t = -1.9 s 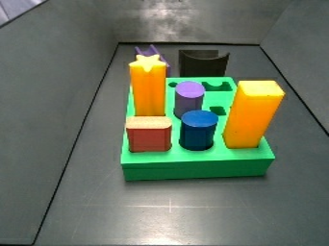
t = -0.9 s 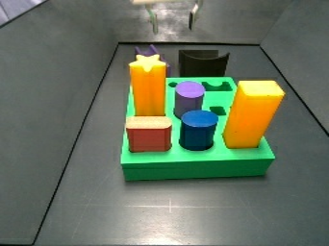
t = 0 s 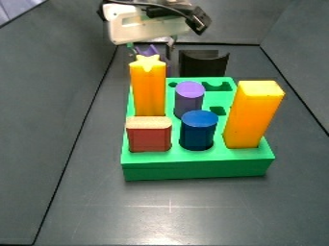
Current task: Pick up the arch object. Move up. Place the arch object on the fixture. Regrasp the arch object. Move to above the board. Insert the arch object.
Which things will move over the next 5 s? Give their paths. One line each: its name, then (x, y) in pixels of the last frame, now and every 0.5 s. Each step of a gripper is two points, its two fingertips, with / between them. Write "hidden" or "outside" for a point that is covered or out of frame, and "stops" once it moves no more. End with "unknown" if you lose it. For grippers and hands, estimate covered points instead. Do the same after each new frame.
purple arch block: (152, 62) (152, 62) (152, 62) (151, 61) (151, 59) (152, 51) (152, 42) (152, 29) (152, 13) (155, 2) (177, 1)
gripper: (168, 60)/(140, 66) (171, 71)/(144, 76) (163, 72)/(151, 74) (162, 71)/(150, 73) (161, 72)/(149, 74) (162, 61)/(149, 64) (163, 52)/(149, 54) (163, 38)/(149, 41) (163, 23)/(149, 25) (167, 5)/(151, 7) (190, 3)/(174, 4)

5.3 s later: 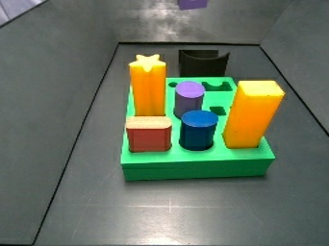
purple arch block: (191, 1) (201, 2) (208, 5) (207, 9) (207, 14) (206, 23) (204, 43) (204, 52) stops
gripper: (202, 2)/(186, 4) (215, 2)/(199, 4) (221, 10)/(204, 12) (221, 11)/(204, 12) (220, 11)/(203, 10) (219, 16)/(202, 15) (216, 45)/(200, 44) (215, 52)/(200, 51) (225, 52)/(191, 51) (232, 25)/(194, 24) outside

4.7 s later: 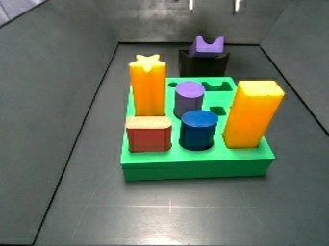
gripper: (235, 11)/(196, 10) outside outside outside outside outside outside outside outside (228, 17)/(193, 15) (224, 42)/(191, 42)

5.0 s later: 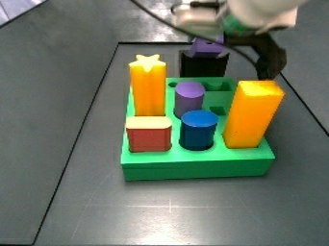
purple arch block: (204, 53) (207, 38) (209, 27) hidden hidden (191, 0) (174, 0) (167, 1) (173, 4) (191, 8) (206, 13)
gripper: (224, 42)/(191, 42) (215, 47)/(201, 47) (220, 24)/(205, 24) outside outside outside outside outside outside outside outside

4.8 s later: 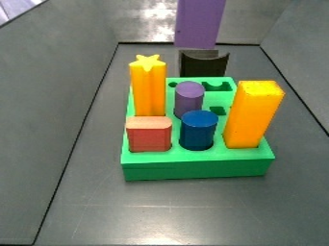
purple arch block: (201, 10) (214, 17) (228, 25) (234, 21) (236, 27) (236, 35) (233, 42) (230, 47) stops
gripper: outside outside outside outside (252, 16)/(232, 15) (253, 22)/(232, 21) (248, 27)/(227, 26) (243, 36)/(223, 35) (246, 35)/(226, 35) (246, 35)/(226, 34) (241, 34)/(221, 33)

